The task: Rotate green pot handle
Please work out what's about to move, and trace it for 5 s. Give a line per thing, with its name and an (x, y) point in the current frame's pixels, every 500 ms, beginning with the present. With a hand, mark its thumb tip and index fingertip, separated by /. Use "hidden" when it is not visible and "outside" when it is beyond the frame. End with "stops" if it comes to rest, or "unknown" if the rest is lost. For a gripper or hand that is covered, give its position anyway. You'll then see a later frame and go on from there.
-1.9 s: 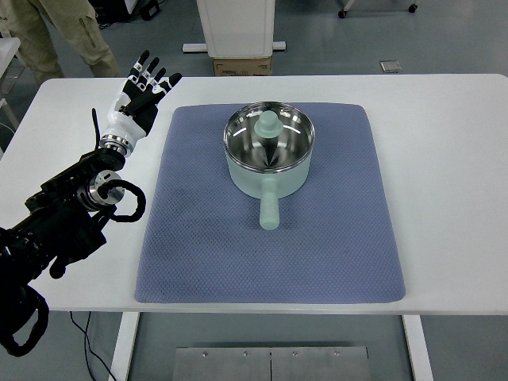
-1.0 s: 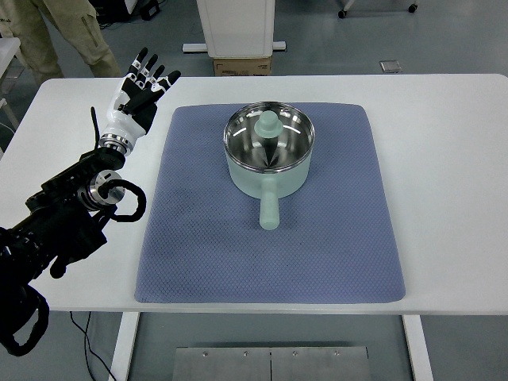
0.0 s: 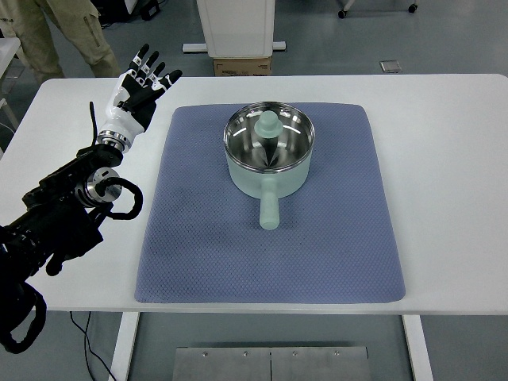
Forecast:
black and white robot hand: (180, 72)/(148, 45) (177, 72)/(145, 45) (175, 42)/(142, 12) (200, 24)/(174, 0) (243, 39)/(232, 0) (274, 61)/(271, 0) (307, 94)/(329, 3) (325, 164)/(381, 61) (313, 218)/(394, 134) (288, 246)/(379, 193) (272, 254)/(359, 214)

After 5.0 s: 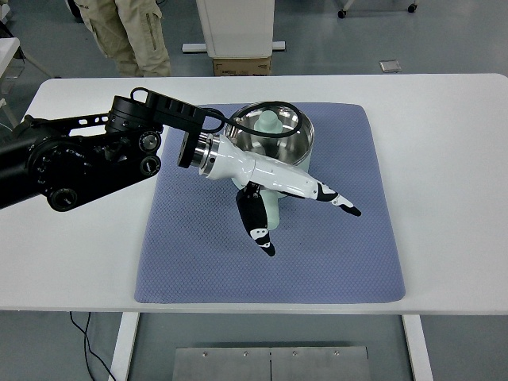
green pot with lid: (269, 154) (269, 154) (269, 154) (268, 154) (266, 154) (266, 154) (265, 154) (263, 154) (260, 153) (257, 152) (254, 150)
black and white robot hand: (273, 254)/(360, 214) (257, 262)/(343, 233) (242, 265)/(326, 243) (232, 267)/(314, 246) (220, 260)/(301, 240) (214, 253)/(294, 236) (207, 251)/(288, 237) (193, 242)/(273, 231) (177, 236)/(255, 230) (158, 229)/(236, 225) (144, 214)/(220, 211)

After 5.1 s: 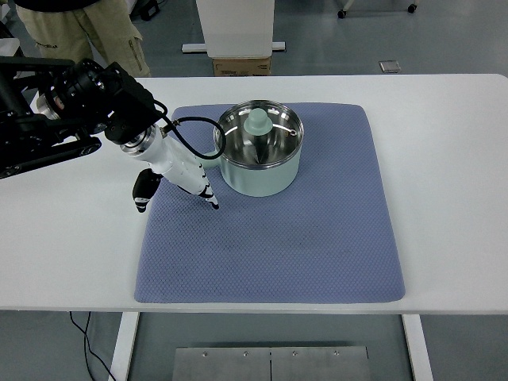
black and white robot hand: (141, 211)/(217, 208) (130, 194)/(204, 191) (121, 185)/(194, 183) (140, 213)/(215, 209) (211, 232)/(295, 209) (267, 165)/(334, 95) (253, 65)/(279, 13) (201, 30)/(196, 0) (156, 30)/(131, 0) (143, 51)/(110, 15) (158, 67)/(126, 35)

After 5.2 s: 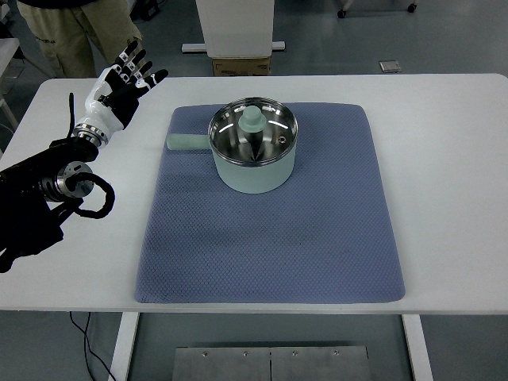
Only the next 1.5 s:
black and white robot hand: (167, 72)/(136, 42) (165, 78)/(134, 49) (161, 80)/(131, 54) (159, 80)/(129, 56)

